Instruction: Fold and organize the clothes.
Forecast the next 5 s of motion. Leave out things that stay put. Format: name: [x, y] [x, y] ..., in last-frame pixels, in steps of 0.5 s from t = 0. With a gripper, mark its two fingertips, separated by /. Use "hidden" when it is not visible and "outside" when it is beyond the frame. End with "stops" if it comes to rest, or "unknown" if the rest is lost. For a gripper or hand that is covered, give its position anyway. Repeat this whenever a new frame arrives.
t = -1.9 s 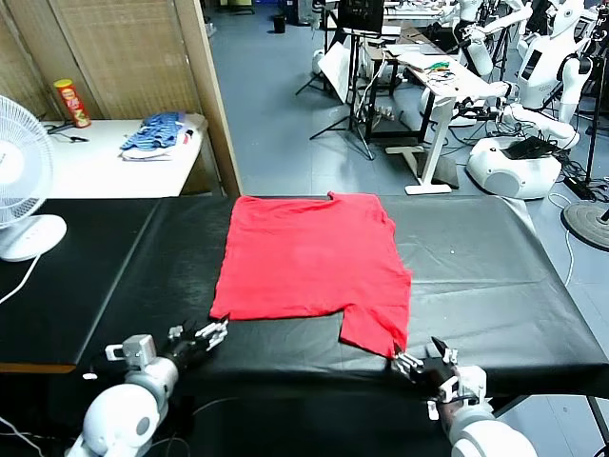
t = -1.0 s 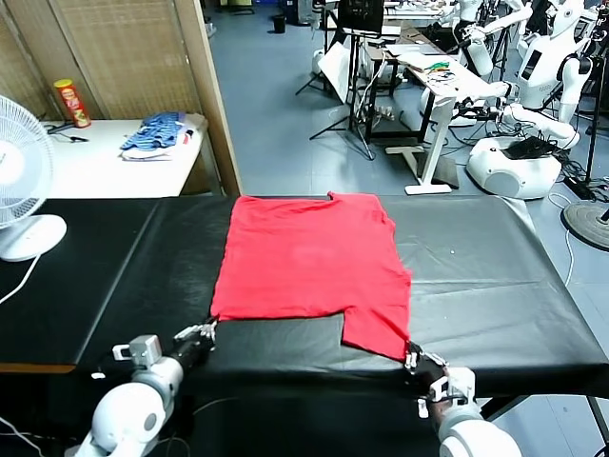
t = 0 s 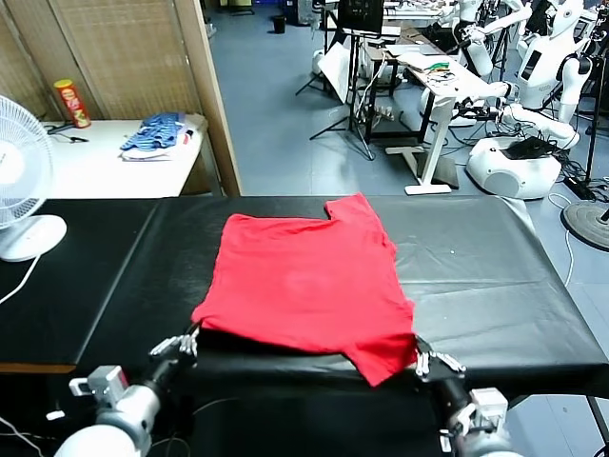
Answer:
red T-shirt: [312, 283] [308, 265] [308, 260] [308, 260] [308, 260] [309, 266] [307, 285] [305, 300] [304, 305] stops
robot's left gripper: [202, 317]/[205, 316] [205, 289]/[208, 289] [205, 287]/[208, 287] [192, 292]/[221, 291] [201, 310]/[229, 307] [212, 311]/[215, 311] [197, 333]/[201, 334] [185, 354]/[194, 356] [171, 329]/[210, 334] [201, 257]/[232, 256] [214, 244]/[243, 242]
robot's right gripper: [409, 313]/[406, 313] [397, 263]/[395, 263] [380, 250]/[377, 250] [408, 273]/[377, 281] [400, 295]/[384, 299] [402, 297]/[399, 297] [414, 329]/[411, 329] [411, 351]/[399, 353] [436, 296]/[398, 304] [419, 234]/[387, 238] [395, 229]/[366, 232]

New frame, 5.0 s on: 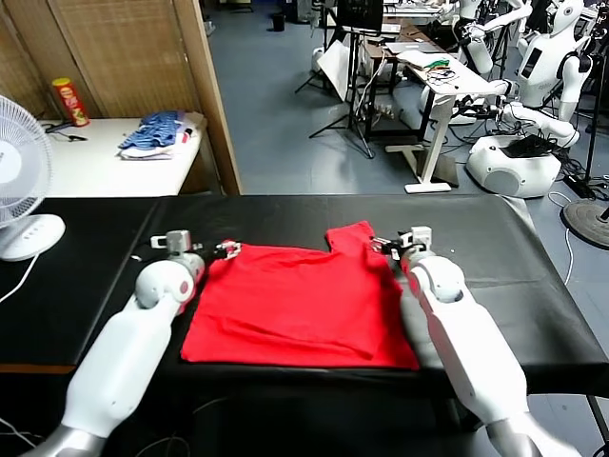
red T-shirt: [304, 305] [304, 305] [303, 302] [299, 307] [299, 316] [299, 321] stops
robot's left gripper: [214, 244]/[243, 242] [220, 248]/[237, 247] [224, 244]/[227, 244] [215, 245]/[218, 245] [209, 274]/[212, 274] [200, 298]/[203, 298] [194, 312]/[197, 312] [190, 321]/[207, 325] [187, 294]/[221, 293] [200, 298]/[231, 294] [213, 292]/[216, 291]
robot's right gripper: [395, 229]/[366, 232] [380, 236]/[364, 237] [373, 230]/[370, 230] [386, 233]/[383, 233] [385, 279]/[382, 279] [396, 296]/[394, 297] [397, 302]/[394, 303] [409, 300]/[388, 305] [420, 274]/[386, 277] [394, 279]/[371, 280] [385, 280]/[382, 280]

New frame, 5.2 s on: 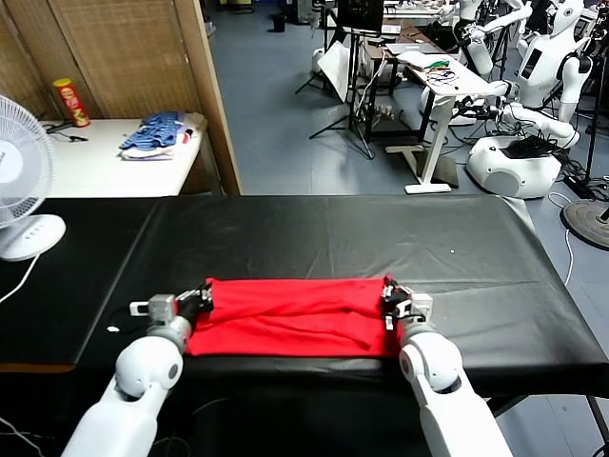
red T-shirt: [299, 318] [300, 316] [301, 316] [301, 316] [277, 313] [221, 310] [255, 311] [262, 311] stops
robot's left gripper: [211, 284]/[214, 283] [207, 278]/[222, 278] [192, 299]/[226, 297] [203, 316]/[222, 313] [189, 303]/[193, 303] [137, 287]/[142, 288] [251, 296]/[254, 296] [284, 292]/[287, 292] [288, 295]/[304, 294] [246, 286]/[281, 285] [206, 294]/[240, 291]
robot's right gripper: [388, 276]/[385, 276] [398, 275]/[376, 276] [406, 276]/[372, 278] [404, 275]/[369, 277] [406, 273]/[371, 276] [406, 277]/[370, 279] [417, 284]/[380, 285] [414, 287]/[378, 288] [403, 284]/[367, 287] [349, 279]/[315, 290] [335, 286]/[303, 302]

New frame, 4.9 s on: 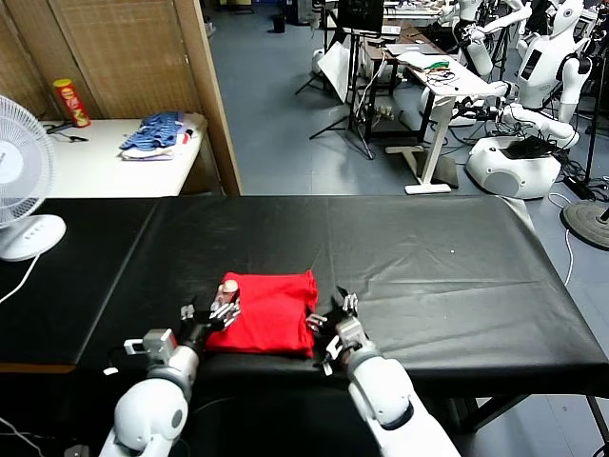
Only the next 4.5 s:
red T-shirt: [262, 313] [262, 313] [261, 313] [217, 303] [160, 291] [155, 291] [212, 303] [235, 308] [248, 304] [261, 301]
robot's left gripper: [209, 293]/[244, 291] [203, 303]/[231, 293] [220, 309]/[229, 303] [199, 295]/[202, 294] [114, 273]/[118, 274] [143, 270]/[147, 271] [252, 285]/[261, 287] [241, 275]/[277, 283] [218, 281]/[255, 285] [206, 288]/[244, 293]
robot's right gripper: [335, 287]/[303, 302] [334, 278]/[300, 290] [344, 271]/[309, 281] [362, 272]/[325, 282] [370, 277]/[332, 287] [371, 282]/[333, 293] [359, 301]/[323, 314] [316, 313]/[283, 321] [288, 308]/[276, 309] [325, 290]/[313, 296]

